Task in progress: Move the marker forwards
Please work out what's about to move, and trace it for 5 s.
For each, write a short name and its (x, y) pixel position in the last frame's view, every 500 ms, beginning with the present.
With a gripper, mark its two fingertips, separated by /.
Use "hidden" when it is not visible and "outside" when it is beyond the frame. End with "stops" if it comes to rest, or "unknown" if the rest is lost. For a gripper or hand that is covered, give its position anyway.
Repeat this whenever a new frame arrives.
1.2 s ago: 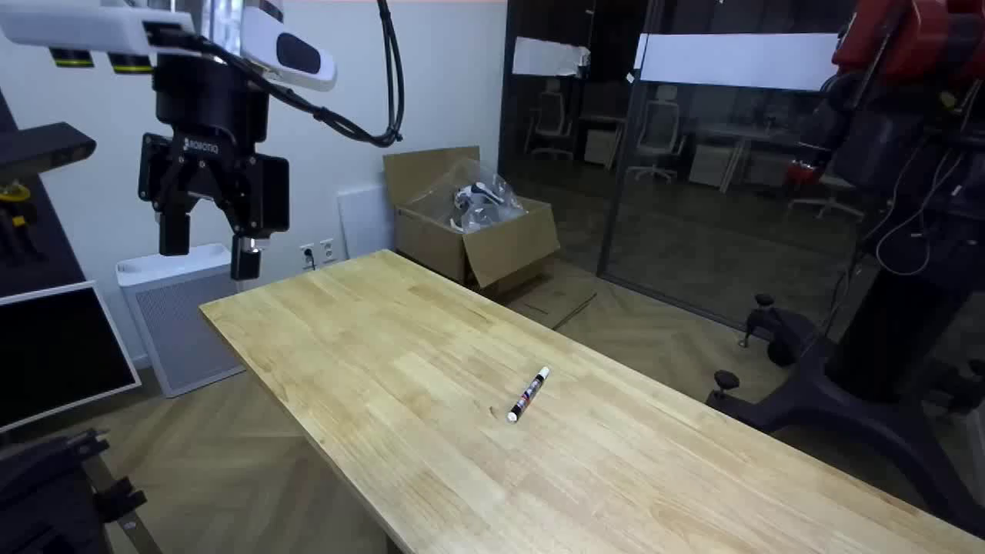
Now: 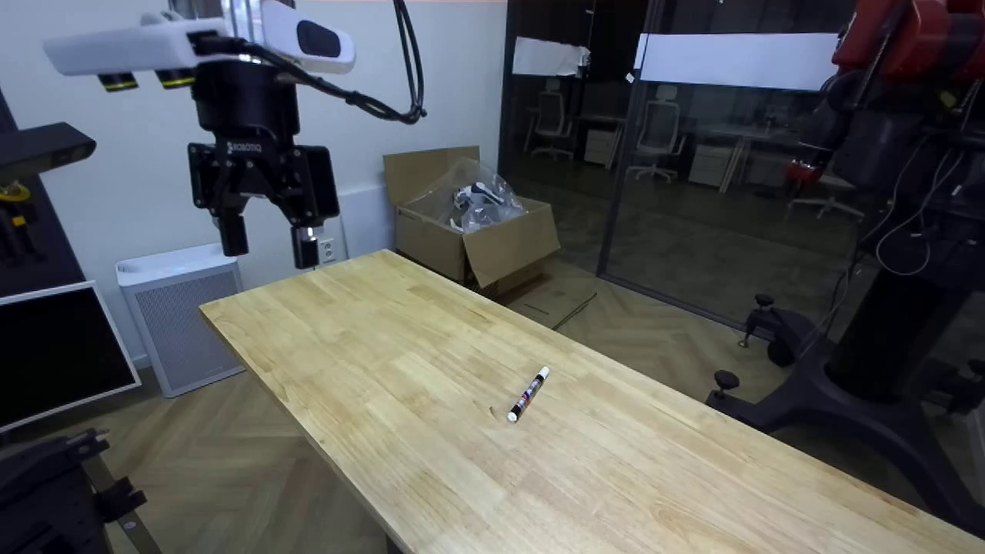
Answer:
gripper: (307, 263)/(242, 252) (424, 285)/(355, 275) (500, 317)/(431, 303) (509, 323)/(443, 309) (525, 315)/(473, 294) (554, 352)/(511, 328) (553, 380)/(511, 356) (544, 389)/(503, 365) (539, 410)/(494, 388) (548, 421)/(504, 403) (545, 422)/(525, 415)

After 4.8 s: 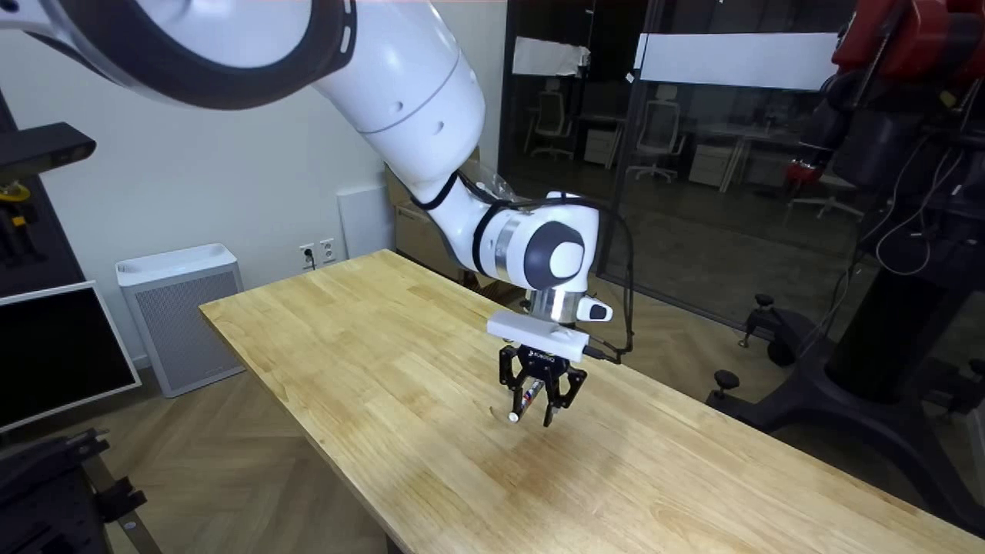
black marker with white ends: (529, 396) (526, 392) (523, 390) (522, 389) (522, 389) (522, 389) (522, 389) (523, 389) (522, 391) (497, 397) (473, 403)
gripper: (547, 423)/(518, 412) (536, 420)/(533, 419) (537, 413)/(531, 411) (551, 405)/(520, 394) (555, 386)/(512, 369) (546, 388)/(505, 367) (535, 400)/(510, 386) (527, 398)/(519, 394) (526, 400)/(519, 395) (501, 404)/(495, 399) (457, 412)/(451, 406)

